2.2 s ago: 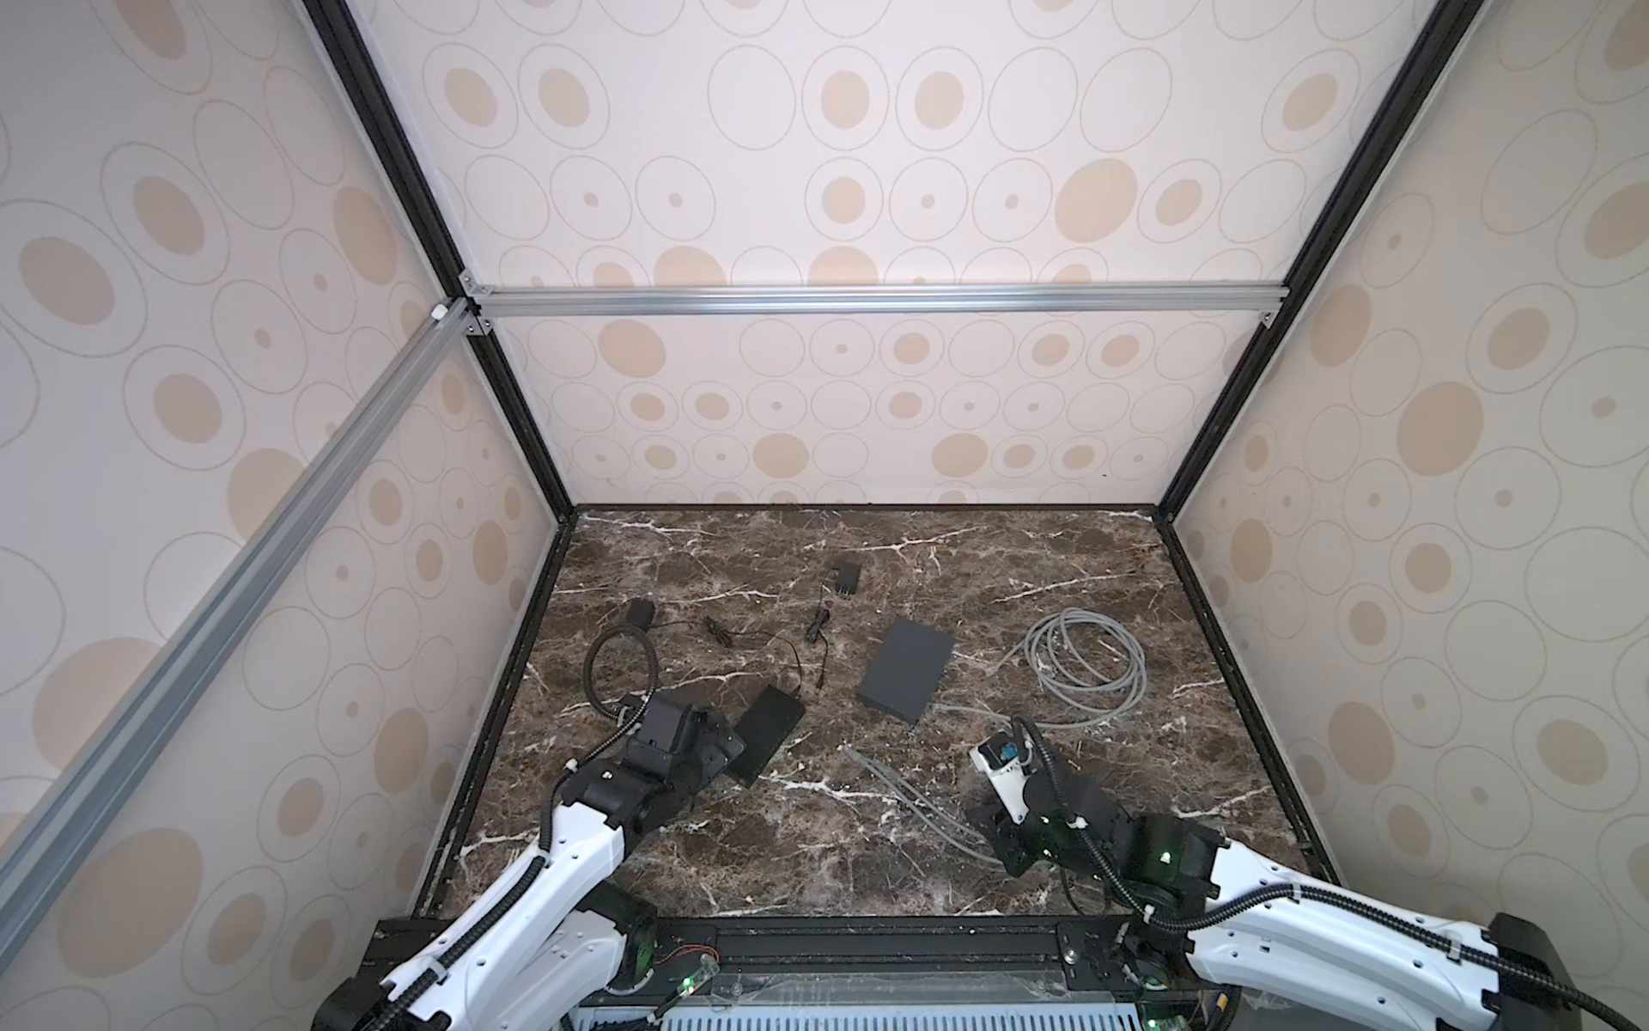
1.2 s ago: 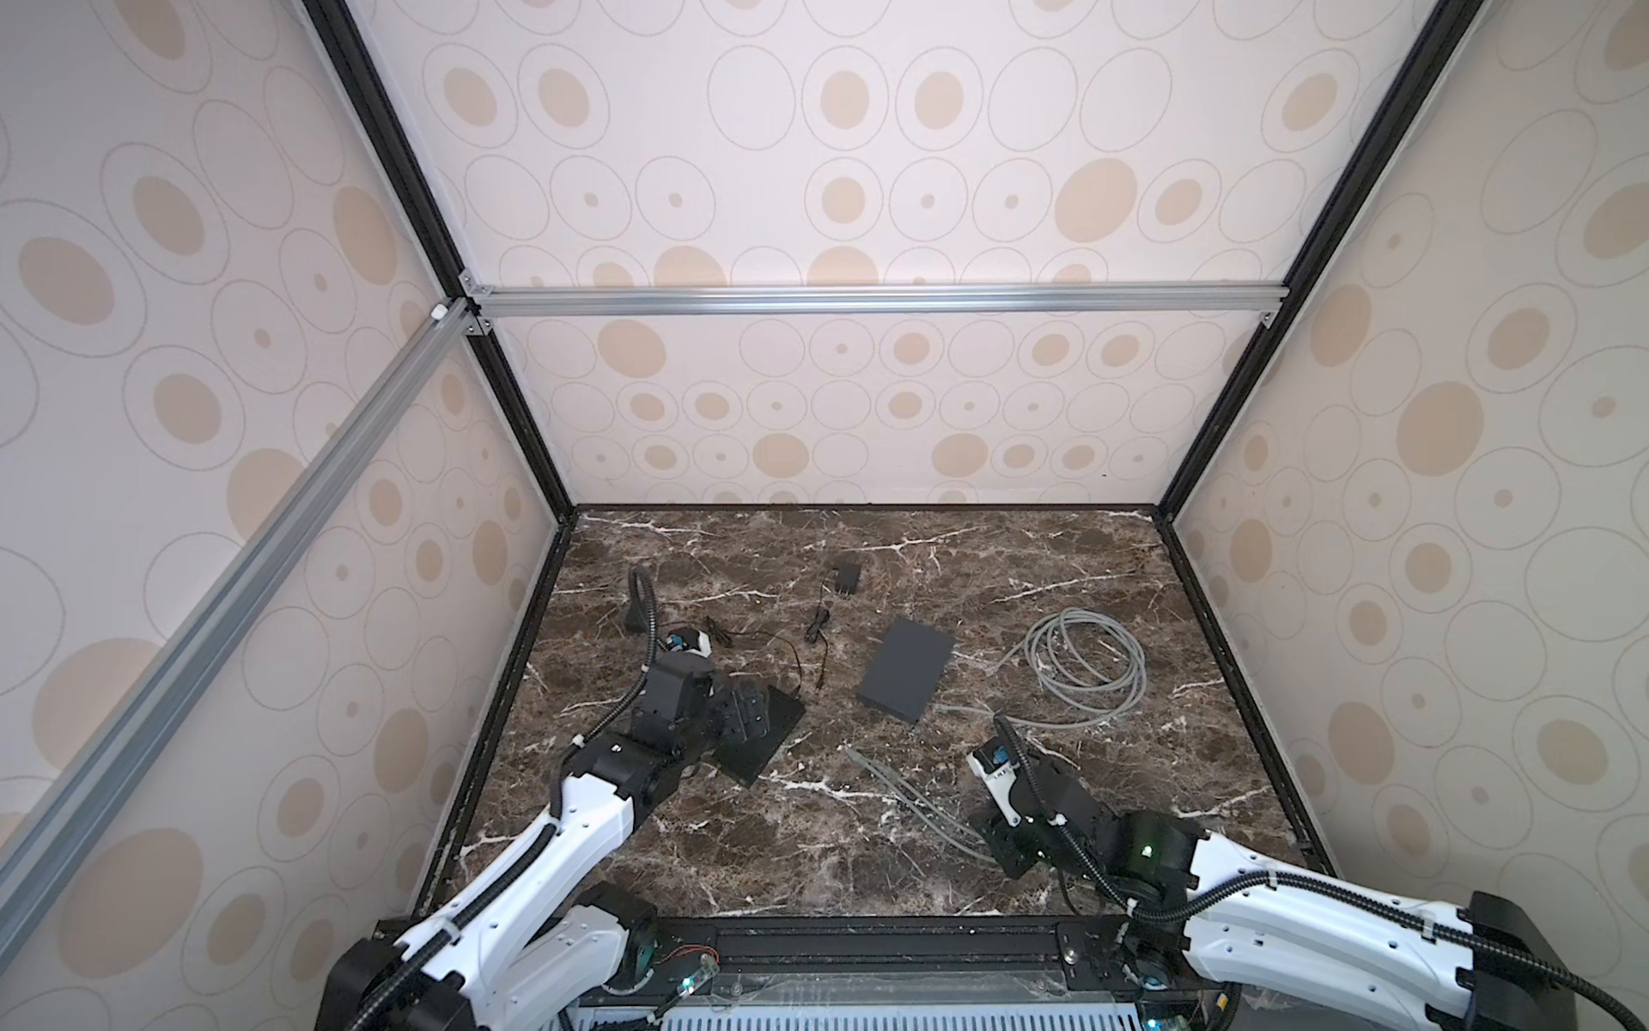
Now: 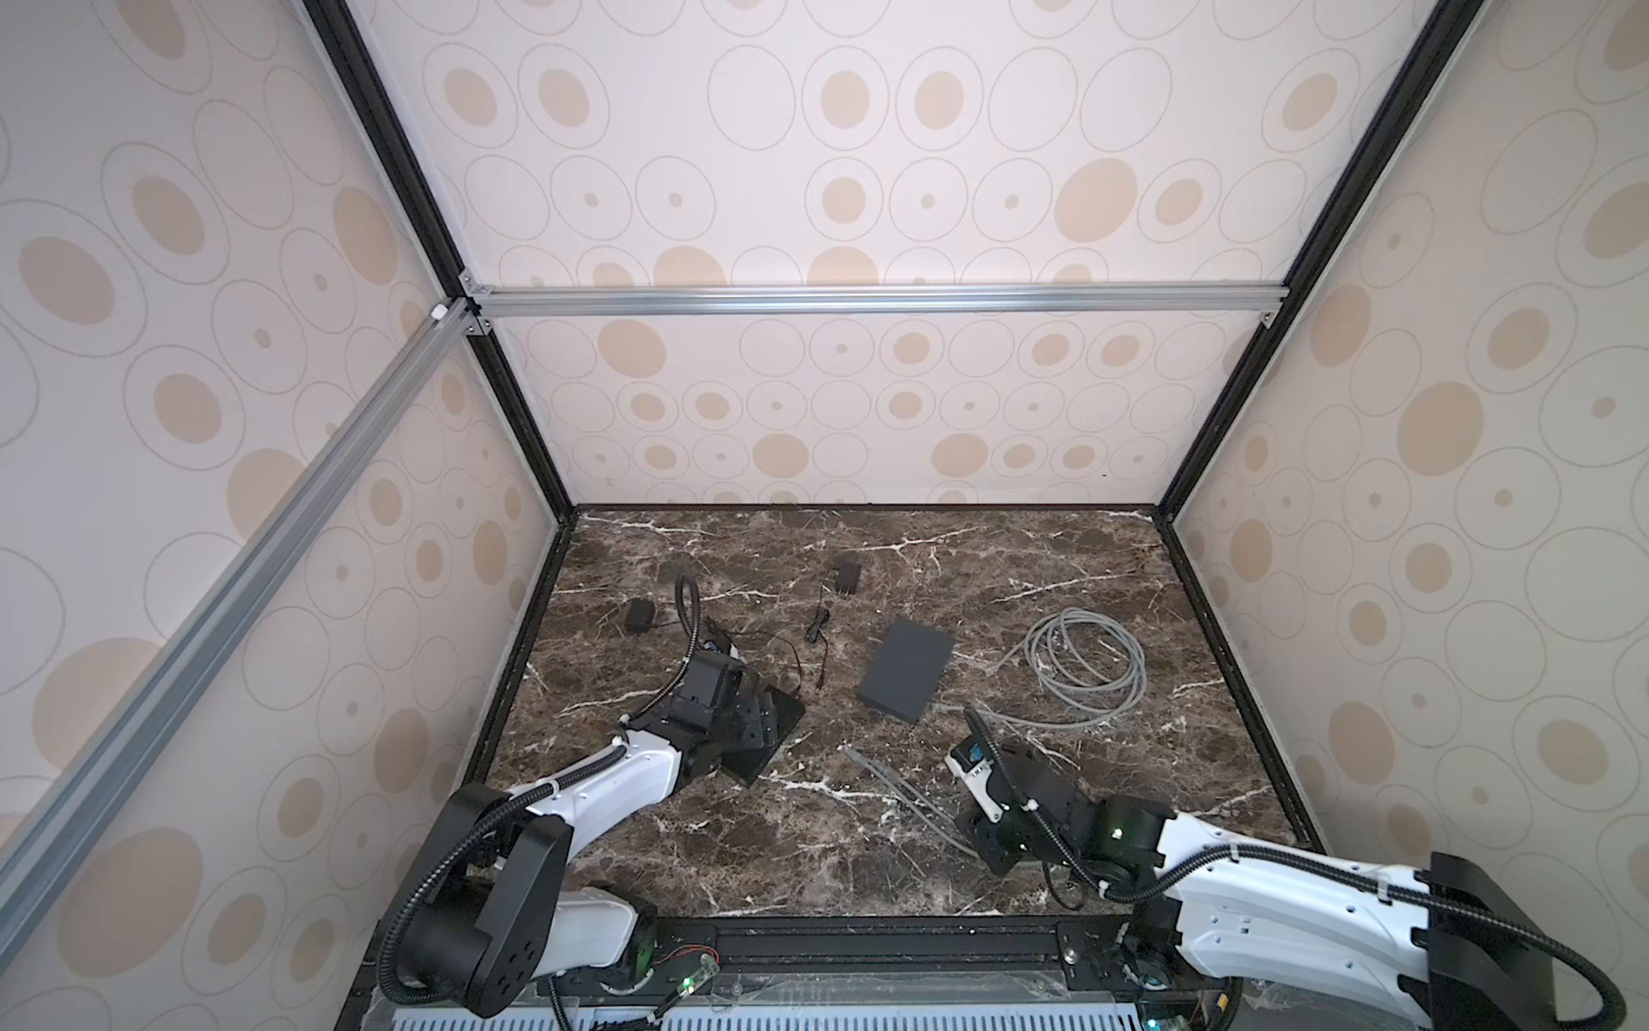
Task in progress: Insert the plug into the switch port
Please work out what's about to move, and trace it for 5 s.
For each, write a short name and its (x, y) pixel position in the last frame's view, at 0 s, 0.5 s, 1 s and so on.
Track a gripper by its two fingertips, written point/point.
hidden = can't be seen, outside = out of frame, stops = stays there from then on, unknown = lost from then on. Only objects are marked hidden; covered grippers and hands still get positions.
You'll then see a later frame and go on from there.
left gripper: (770, 704)/(773, 740) (780, 698)/(780, 734) (789, 659)/(792, 693) (777, 655)/(779, 689) (767, 661)/(770, 695) (765, 662)/(768, 698) (761, 675)/(764, 711) (750, 705)/(754, 743) (743, 704)/(751, 742) stops
right gripper: (987, 863)/(969, 827) (896, 800)/(879, 769) (877, 785)/(862, 757) (865, 777)/(855, 751) (857, 785)/(849, 759) (847, 788)/(844, 769) (837, 778)/(836, 767) (818, 770)/(818, 759) (810, 777)/(810, 767) (821, 776)/(821, 766) (834, 776)/(834, 766)

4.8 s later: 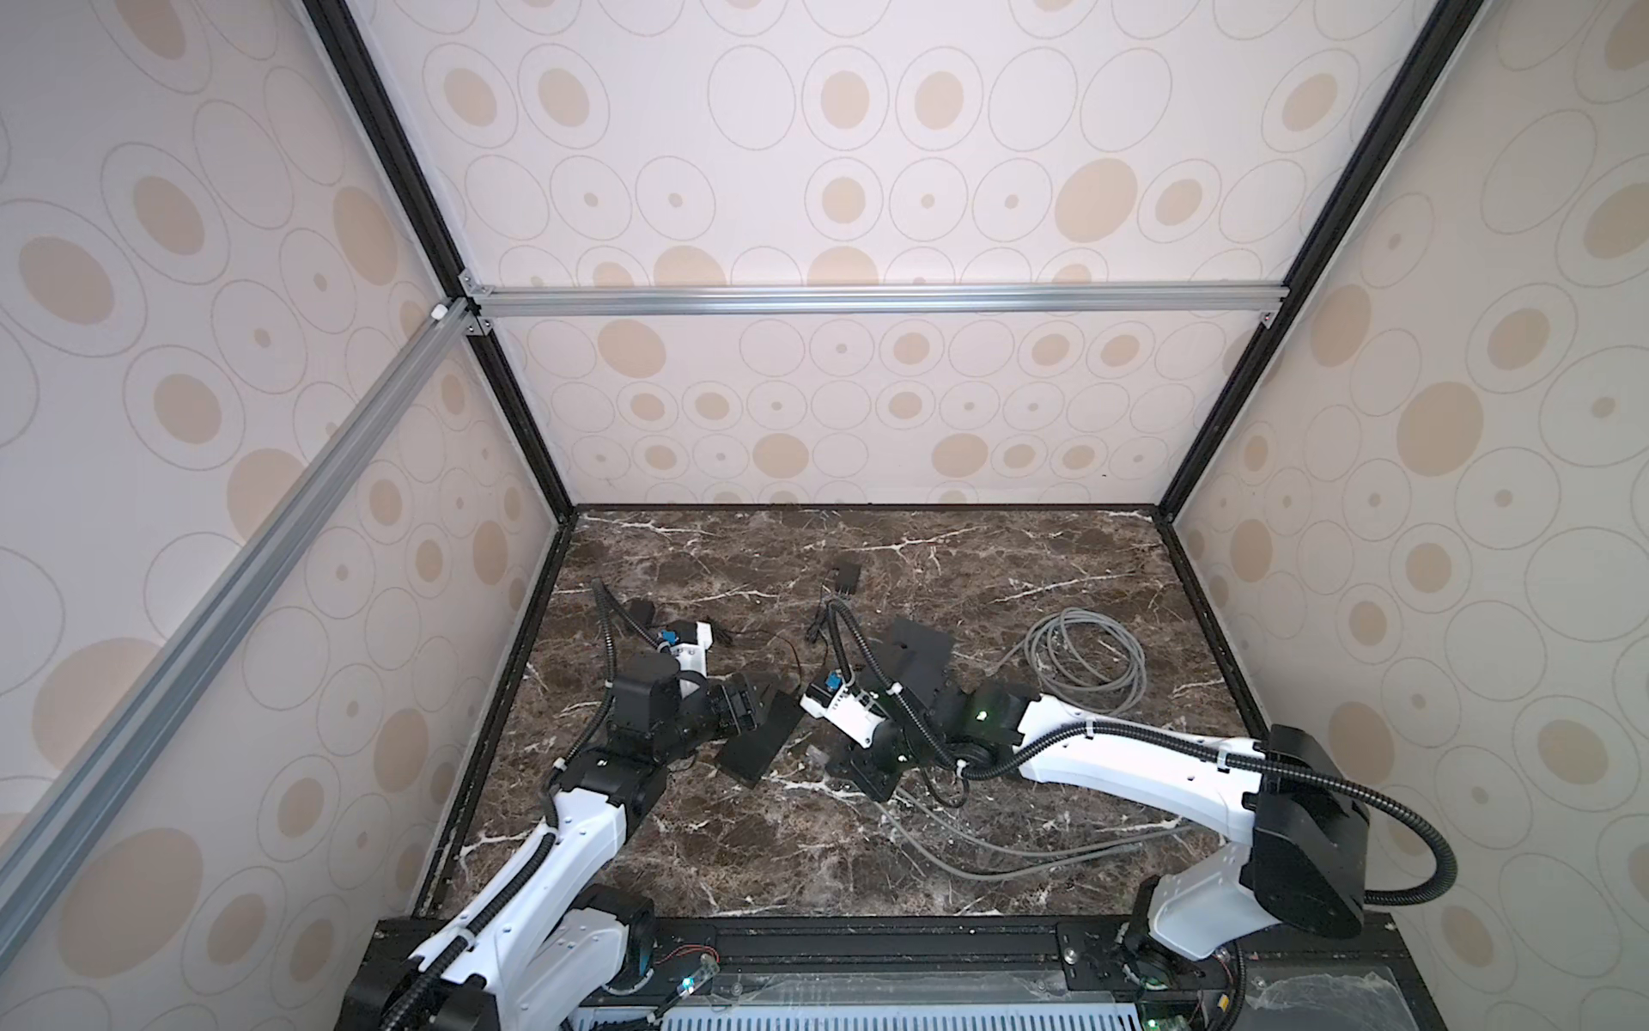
left gripper: (742, 686)/(752, 724) (739, 706)/(747, 745) (743, 718)/(749, 756) (746, 724)/(751, 763) stops
right gripper: (832, 771)/(832, 760) (837, 784)/(837, 773) (813, 782)/(813, 772) (795, 779)/(795, 769) stops

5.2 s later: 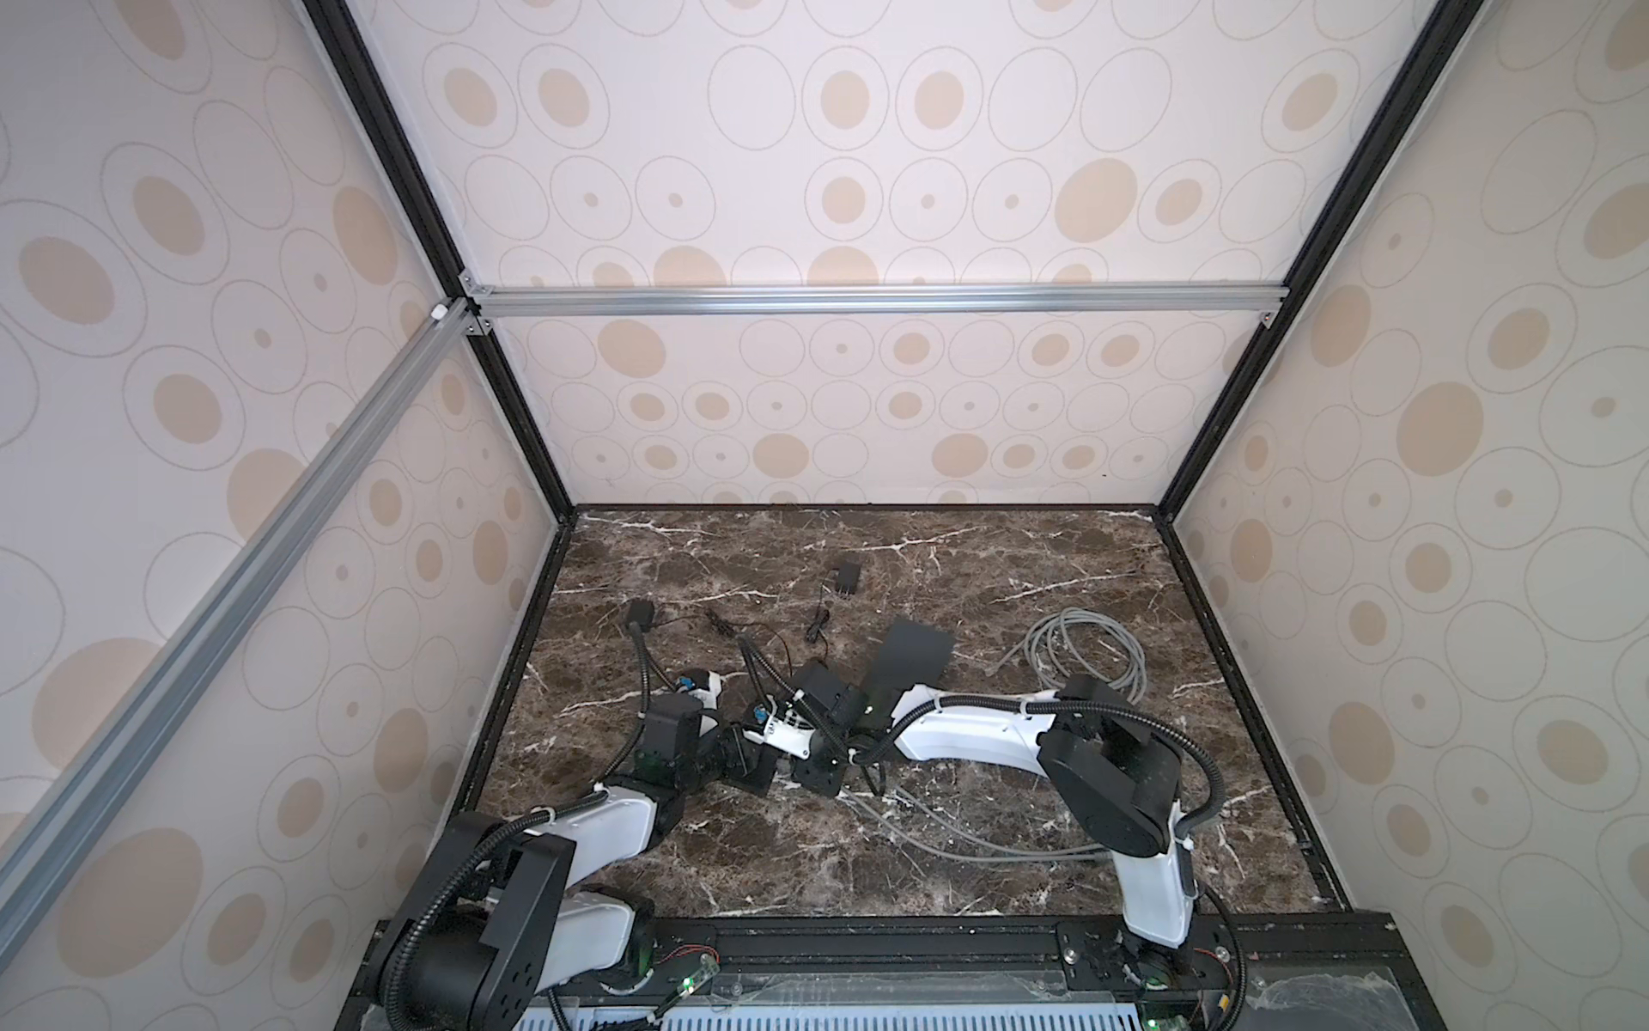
small black network switch: (763, 742) (763, 742) (763, 737) (763, 734) (766, 731) (770, 726) (770, 724) (780, 726) (793, 740) (801, 753) (804, 753)
black power adapter: (639, 616) (639, 616) (639, 616) (639, 616) (639, 616) (639, 616) (639, 616) (639, 616) (661, 619) (680, 621) (680, 621)
left gripper: (752, 732)/(758, 768) (755, 732)/(760, 768) (755, 729)/(760, 766) (756, 727)/(761, 763) (764, 726)/(767, 762) (770, 721)/(773, 757) (770, 719)/(773, 755) (780, 721)/(781, 757) (791, 734)/(789, 770) stops
right gripper: (791, 773)/(791, 763) (791, 771)/(791, 760) (788, 763)/(788, 753) (789, 762)/(789, 752) (794, 759)/(794, 749) (796, 754)/(796, 744) (794, 750)/(794, 740) (804, 751)/(804, 740) (818, 768)/(818, 757) (826, 778)/(827, 766) (832, 777)/(834, 762)

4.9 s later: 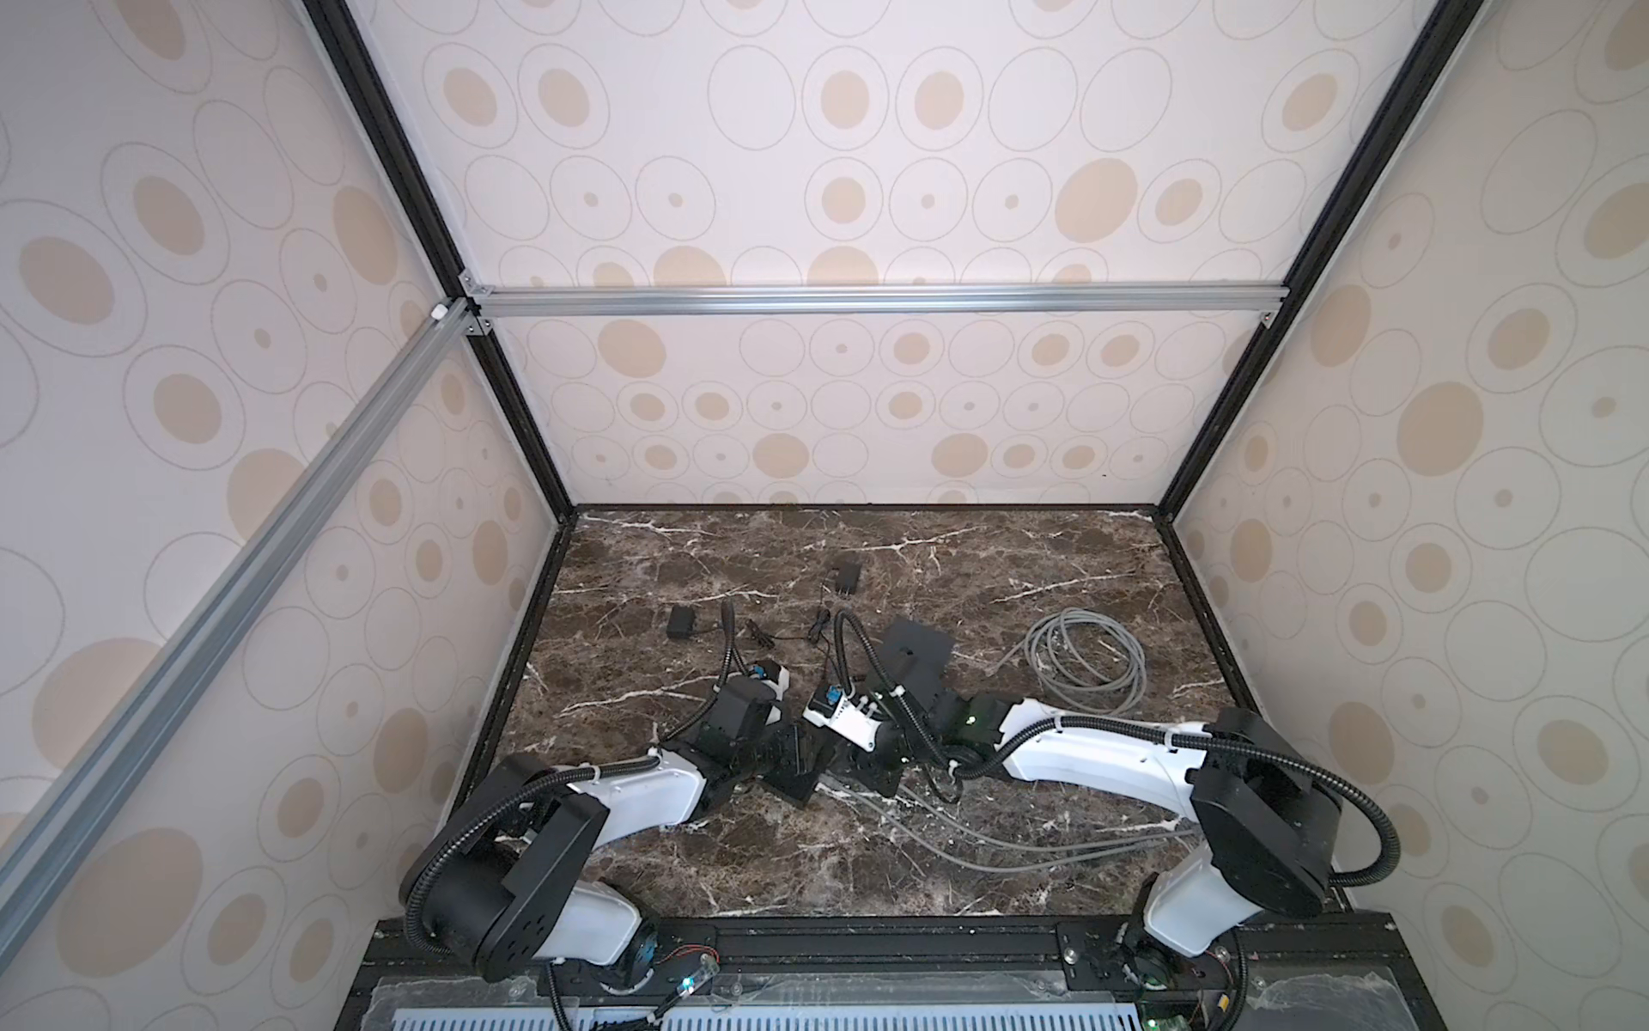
right gripper: (830, 773)/(832, 758) (840, 794)/(842, 778) (835, 796)/(837, 781) (830, 792)/(833, 777) (824, 785)/(826, 773) (816, 777)/(818, 765) (811, 767)/(814, 754) (809, 764)/(812, 751) (817, 769)/(820, 756) (832, 800)/(828, 783) (820, 817)/(811, 791)

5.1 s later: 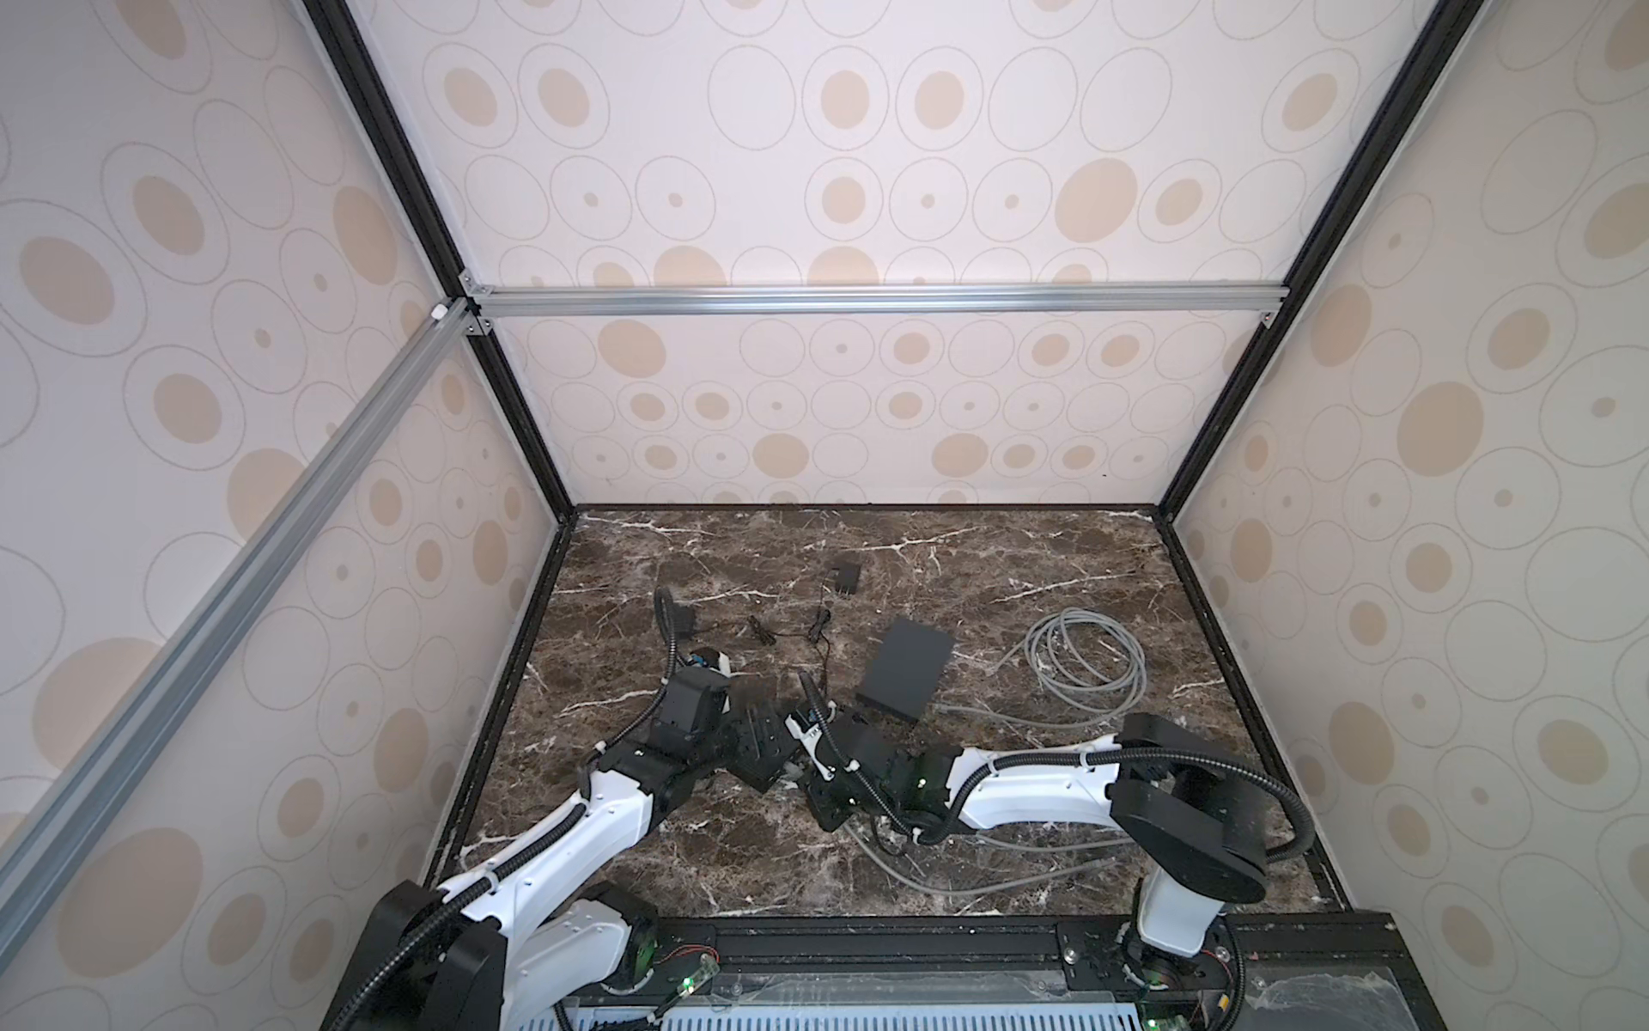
left gripper: (768, 722)/(763, 766) (761, 711)/(760, 757) (754, 701)/(758, 748) stops
right gripper: (817, 820)/(807, 791) (846, 813)/(835, 785) (875, 806)/(863, 779) (904, 799)/(891, 773) (896, 795)/(883, 769) (896, 800)/(883, 775) (892, 803)/(882, 781) (892, 797)/(885, 780) (884, 789)/(878, 774) (875, 780)/(871, 768) (868, 773)/(866, 763)

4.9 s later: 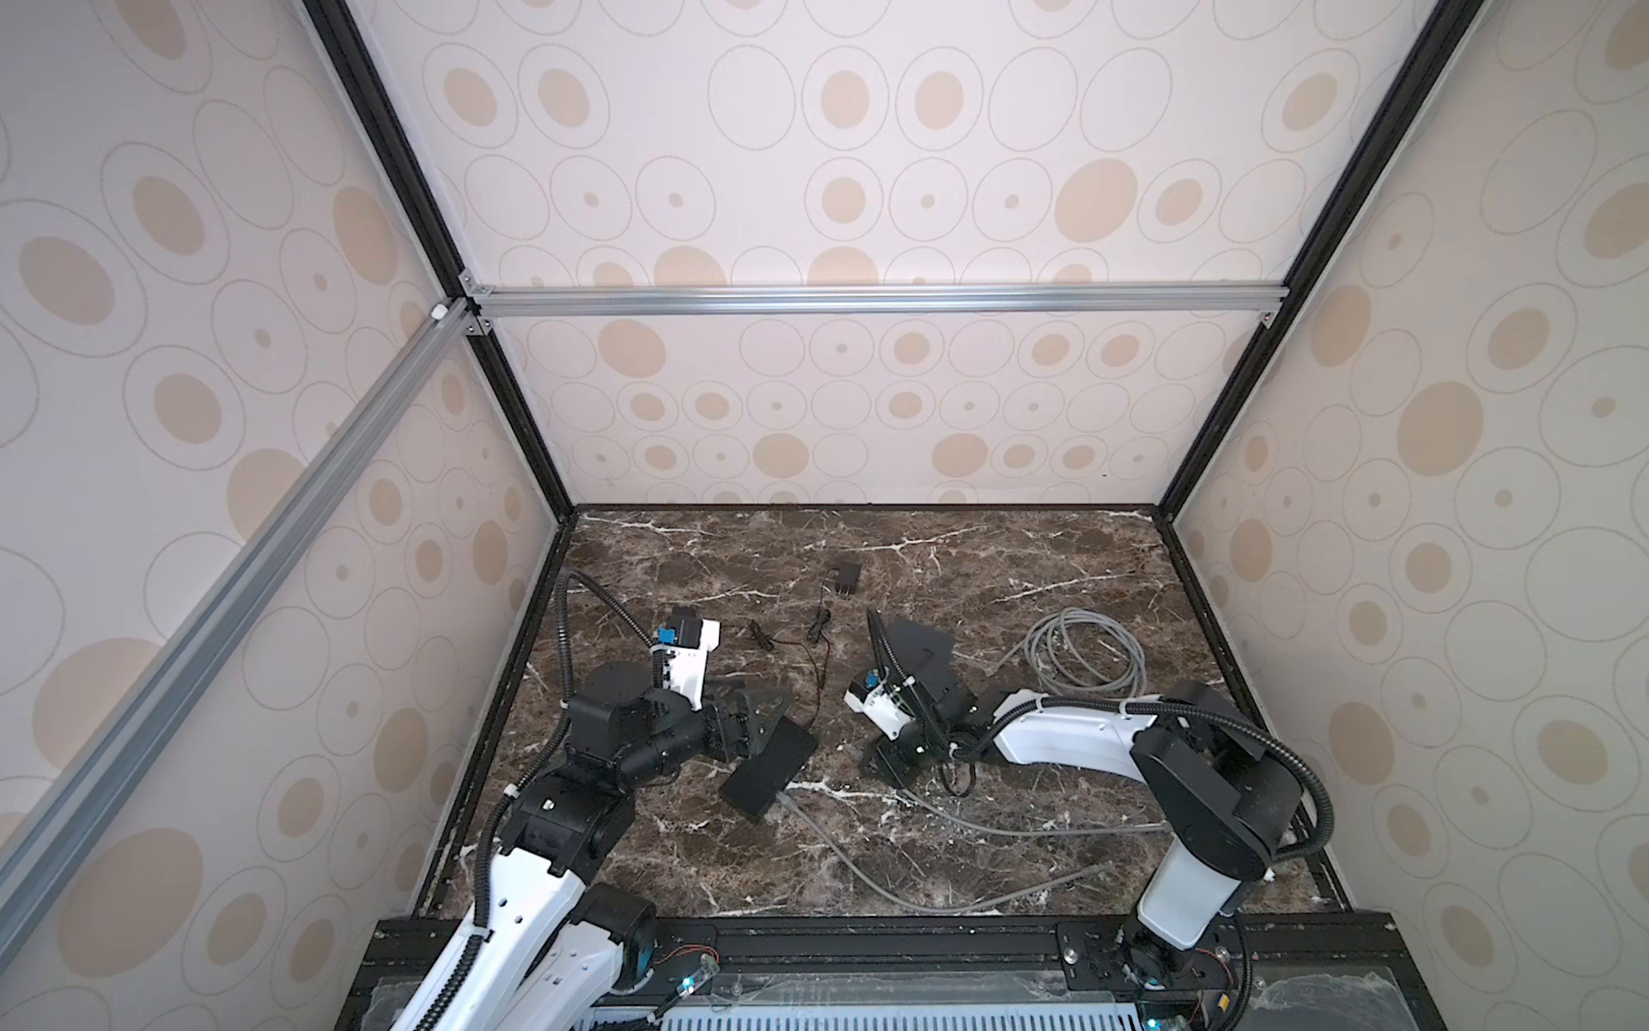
left gripper: (742, 699)/(750, 747) (742, 699)/(750, 747) (744, 699)/(751, 747) (749, 692)/(757, 741) (760, 713)/(766, 755) (761, 726)/(766, 764) (765, 740)/(768, 778) stops
right gripper: (868, 773)/(866, 763) (868, 773)/(866, 763) (870, 773)/(867, 763) (880, 762)/(878, 752) (875, 782)/(874, 772) (850, 797)/(850, 787) (827, 794)/(827, 784) stops

